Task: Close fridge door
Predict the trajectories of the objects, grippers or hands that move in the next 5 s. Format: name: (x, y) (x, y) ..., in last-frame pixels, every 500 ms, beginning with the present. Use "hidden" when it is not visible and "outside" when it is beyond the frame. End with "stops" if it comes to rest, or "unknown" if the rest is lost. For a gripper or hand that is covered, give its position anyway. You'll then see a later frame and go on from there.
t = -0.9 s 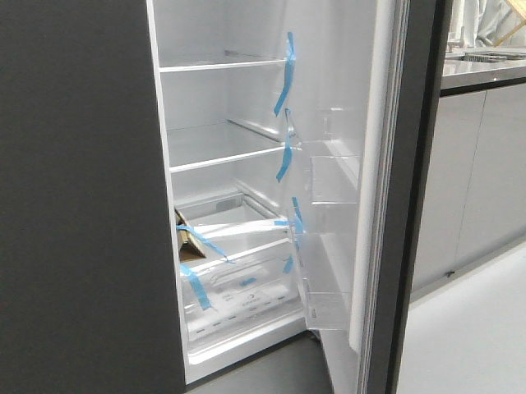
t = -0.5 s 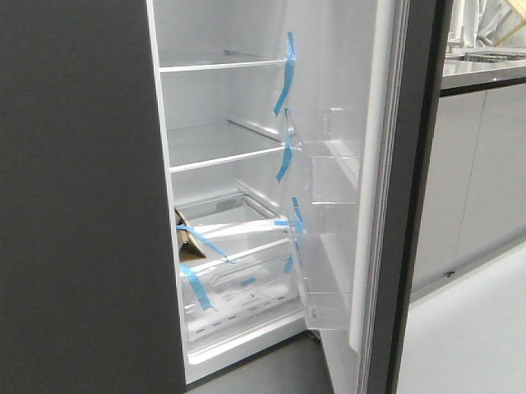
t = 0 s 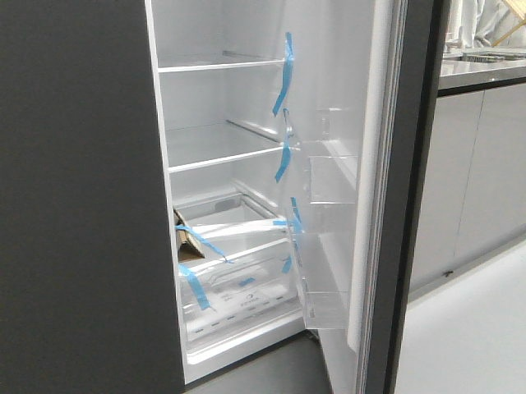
dark gray fridge door: (364, 189) (328, 189) (263, 189) (222, 190) (247, 191) (304, 193) (360, 195) (395, 197) (413, 199) (422, 199) (422, 199)

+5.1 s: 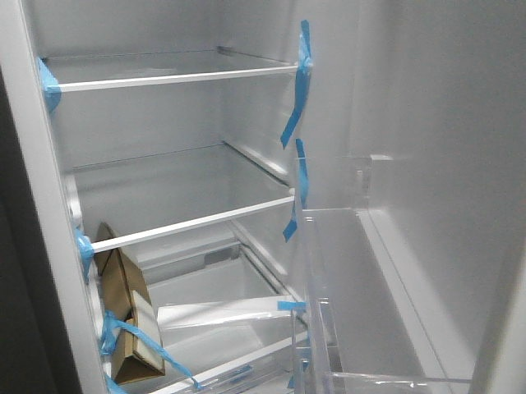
dark gray fridge door: (422, 199) (422, 199) (419, 199) (396, 202) (337, 199) (256, 192) (227, 190) (220, 190) stops

